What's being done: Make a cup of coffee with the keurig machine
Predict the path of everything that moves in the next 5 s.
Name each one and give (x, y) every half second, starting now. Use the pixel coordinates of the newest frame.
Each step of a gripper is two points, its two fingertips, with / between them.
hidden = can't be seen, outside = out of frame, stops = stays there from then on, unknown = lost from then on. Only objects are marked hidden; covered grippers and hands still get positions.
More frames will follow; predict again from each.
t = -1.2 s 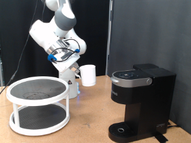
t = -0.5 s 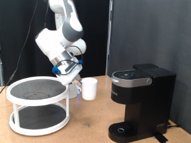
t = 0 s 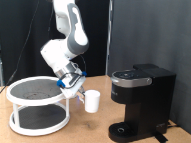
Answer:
white mug: (91, 101) (99, 105) (107, 109) (113, 113) (118, 116) (122, 120) (123, 122) stops
gripper: (84, 96)/(84, 96) (89, 103)/(89, 103) (98, 105)/(98, 105) (108, 105)/(108, 105) (112, 109)/(112, 109) (114, 113)/(114, 113) (114, 111)/(113, 115) (104, 103)/(104, 111) (96, 97)/(96, 105) (100, 87)/(102, 95) (104, 73)/(108, 78)

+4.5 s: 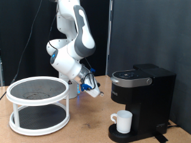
gripper: (100, 87)/(102, 95) (104, 73)/(108, 78) (107, 60)/(111, 64) (107, 49)/(111, 52) (110, 48)/(115, 48) (109, 48)/(117, 48) (111, 46)/(121, 47) (116, 47)/(128, 49) (118, 50)/(130, 54) (118, 56)/(129, 61) (122, 61)/(124, 63)

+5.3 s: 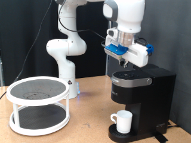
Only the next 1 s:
gripper: (123, 66)/(123, 66) (125, 73)/(125, 73) (127, 73)/(127, 73)

